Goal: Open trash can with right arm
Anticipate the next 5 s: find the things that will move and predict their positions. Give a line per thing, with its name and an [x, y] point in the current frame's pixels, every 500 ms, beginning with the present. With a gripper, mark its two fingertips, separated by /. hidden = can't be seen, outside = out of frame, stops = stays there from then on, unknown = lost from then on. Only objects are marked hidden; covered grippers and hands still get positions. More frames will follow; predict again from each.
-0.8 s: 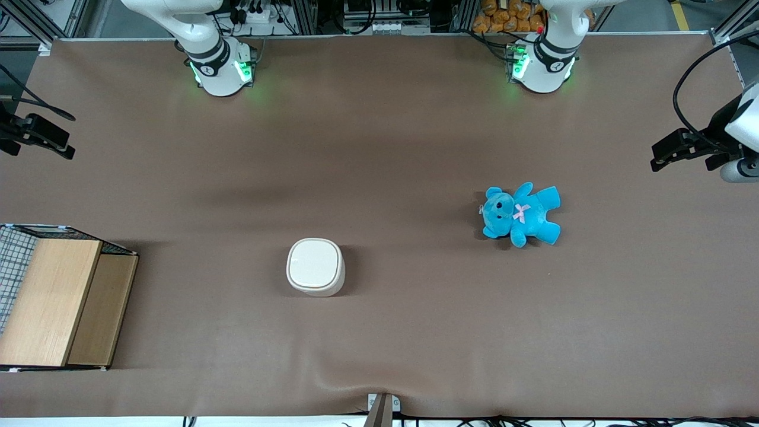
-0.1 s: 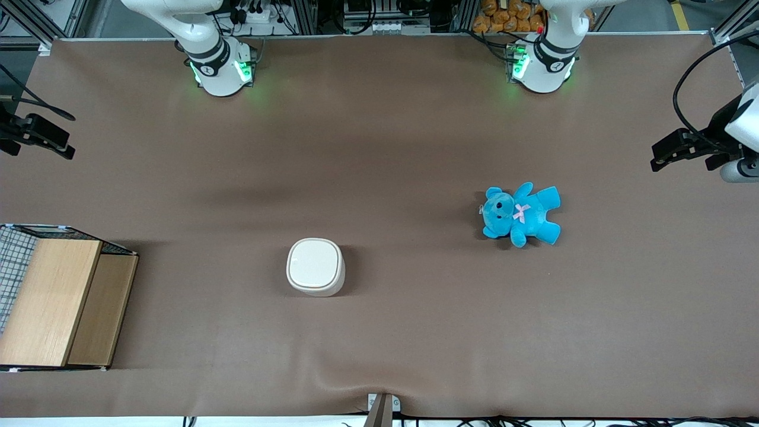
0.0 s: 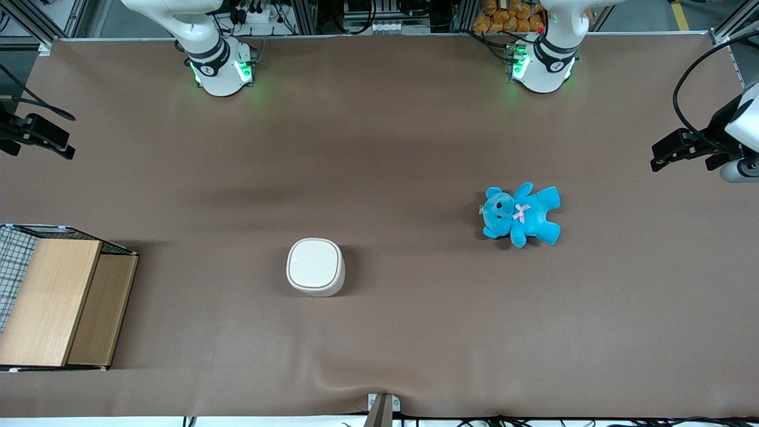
gripper: [22, 153]/[72, 156] [31, 150]/[80, 153] [37, 150]/[86, 152] [58, 159]/[102, 160] [83, 185]/[124, 184] [143, 230]/[174, 229] [230, 264]/[249, 266] [271, 281]/[272, 281] [292, 271]/[292, 271] [295, 264]/[295, 264] [297, 260]/[298, 260]

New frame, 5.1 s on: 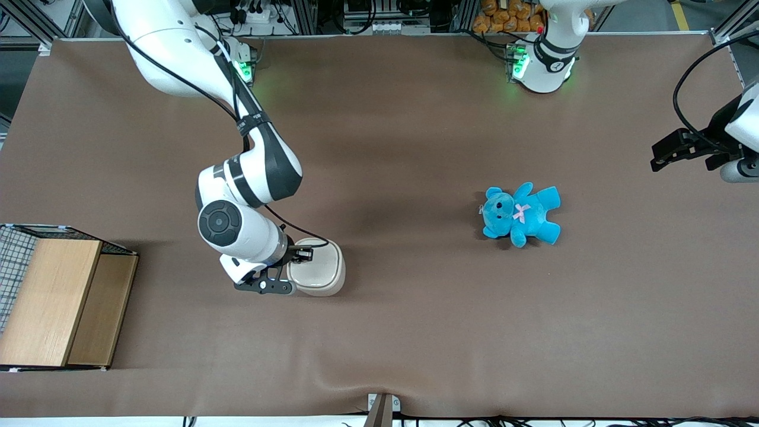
gripper: [299, 259]/[299, 260] [299, 260]/[299, 260] [296, 255]/[296, 255] [299, 248]/[299, 248] [284, 233]/[299, 234] [216, 231]/[255, 238] [126, 216]/[166, 224] [73, 163]/[119, 168] [62, 158]/[110, 160] [43, 162]/[91, 162] [33, 165]/[81, 165]

